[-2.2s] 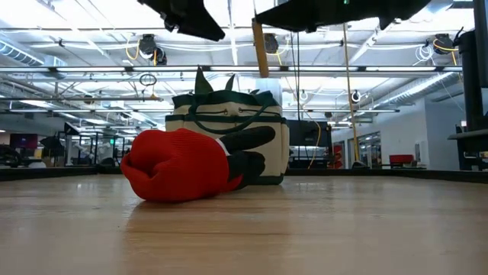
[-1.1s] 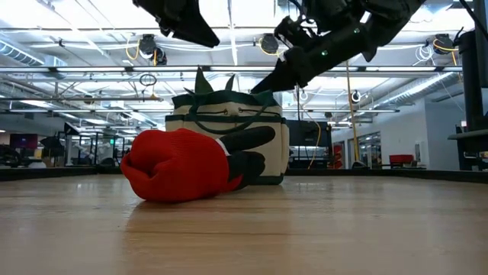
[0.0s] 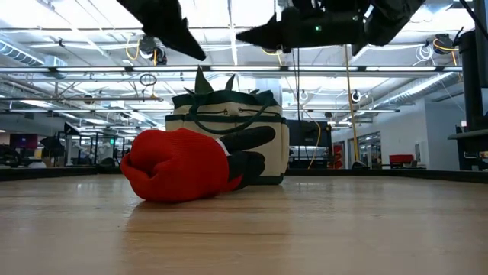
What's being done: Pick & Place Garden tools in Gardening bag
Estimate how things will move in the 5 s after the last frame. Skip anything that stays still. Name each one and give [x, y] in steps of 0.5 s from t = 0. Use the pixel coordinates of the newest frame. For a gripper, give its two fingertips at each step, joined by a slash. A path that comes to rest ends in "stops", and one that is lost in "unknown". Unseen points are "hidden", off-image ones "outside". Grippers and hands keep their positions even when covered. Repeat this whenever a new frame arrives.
beige and green gardening bag: [227, 138] [227, 138] [227, 138] [227, 138] [230, 138] [242, 138] [246, 137] [249, 138] [250, 138] [253, 138] [255, 138]
robot's left gripper: [207, 56]/[205, 53] [201, 79]/[196, 80] [198, 91]/[192, 96] [195, 94]/[193, 95] [206, 85]/[206, 85] [218, 85]/[218, 85] [223, 83]/[223, 83] [229, 88]/[229, 87] [222, 94]/[222, 94] [225, 94]/[225, 94] [228, 88]/[228, 88]
robot's right gripper: [239, 35]/[239, 36] [244, 65]/[244, 66] [246, 70]/[245, 71] [246, 70]/[245, 71] [246, 70]/[245, 71] [249, 79]/[249, 80] [251, 82]/[251, 84] [249, 96]/[249, 97] [249, 107]/[249, 107] [258, 117]/[258, 117] [258, 121]/[258, 121]

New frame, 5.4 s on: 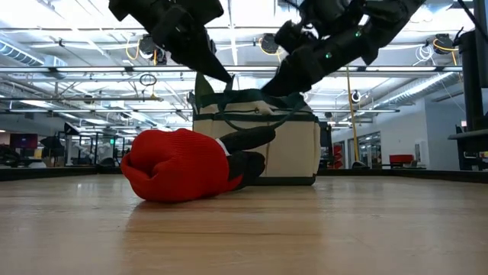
red and black gloves: [195, 163] [195, 163] [195, 163] [195, 163] [195, 167] [211, 169] [226, 154] [231, 128] [234, 89] [239, 44] [251, 7]
robot's left gripper: [231, 79]/[230, 79] [223, 68]/[222, 66] [217, 66]/[215, 50] [200, 88]/[205, 68] [185, 164]/[196, 152] [199, 175]/[203, 171] [220, 151]/[220, 151] [224, 98]/[224, 98] [222, 85]/[222, 84] [227, 27]/[227, 26] outside
robot's right gripper: [257, 99]/[257, 99] [258, 84]/[256, 86] [262, 70]/[257, 74] [271, 56]/[262, 63] [269, 52]/[260, 60] [269, 53]/[260, 59] [269, 53]/[260, 59] [286, 73]/[277, 81] [334, 78]/[321, 90] [373, 63]/[357, 80] [376, 54]/[359, 73]

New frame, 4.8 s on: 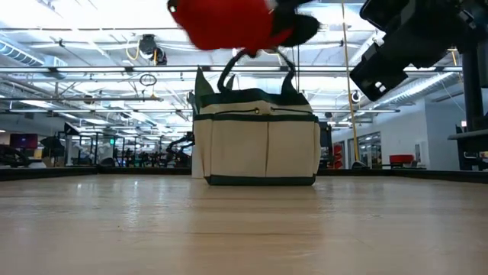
red and black gloves: [242, 17] hidden [269, 31] [278, 67] [265, 96] hidden hidden hidden hidden hidden hidden
beige and green gardening bag: [257, 138] [257, 138] [257, 138] [257, 138] [257, 138] [248, 138] [243, 137] [246, 137] [251, 137] [253, 137] [259, 137]
robot's left gripper: outside outside [251, 12]/[251, 12] [261, 52]/[261, 53] [252, 81]/[252, 81] [234, 94]/[234, 94] [223, 100]/[223, 100] [236, 99]/[233, 99] stops
robot's right gripper: [376, 55]/[360, 73] [377, 55]/[361, 74] [377, 52]/[361, 71] [376, 52]/[360, 71] [369, 57]/[355, 75] [369, 57]/[355, 75] [369, 57]/[355, 75] [324, 70]/[322, 78] [297, 36]/[298, 37] [259, 85]/[259, 85] [278, 124]/[278, 124]

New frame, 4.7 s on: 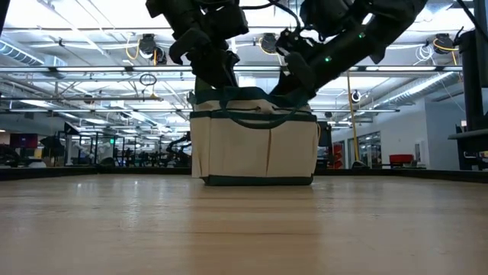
beige and green gardening bag: [254, 137] [260, 137] [263, 137] [269, 137] [273, 137] stops
robot's left gripper: [239, 97]/[236, 97] [238, 99]/[235, 99] [238, 99]/[236, 99] [240, 97]/[238, 98] [252, 88]/[250, 89] [245, 67]/[246, 67] [206, 35]/[206, 35] [176, 27]/[176, 27] [143, 31]/[143, 31] [126, 40]/[126, 40] [119, 47]/[119, 47]
robot's right gripper: [264, 112]/[264, 112] [283, 128]/[283, 128] [284, 130]/[284, 130] [282, 114]/[281, 114] [295, 93]/[292, 94] [303, 63]/[300, 66] [329, 47]/[328, 47] [352, 42]/[352, 42] [364, 37]/[364, 37] [377, 45]/[377, 45] [385, 46]/[385, 46]

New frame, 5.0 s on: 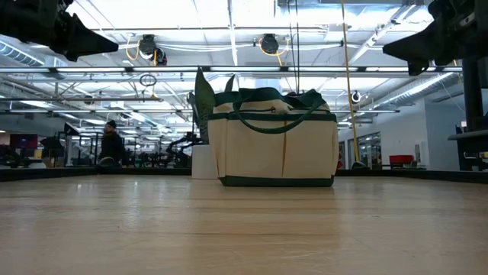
robot's left gripper: [120, 47]/[120, 47] [115, 54]/[115, 54] [115, 49]/[115, 49] [115, 39]/[115, 39] [124, 58]/[124, 58] [124, 66]/[124, 65] stops
robot's right gripper: [385, 45]/[385, 45] [385, 48]/[385, 49] [384, 54]/[384, 54] [382, 69]/[382, 69] [382, 70]/[382, 70] [376, 74]/[376, 74] stops

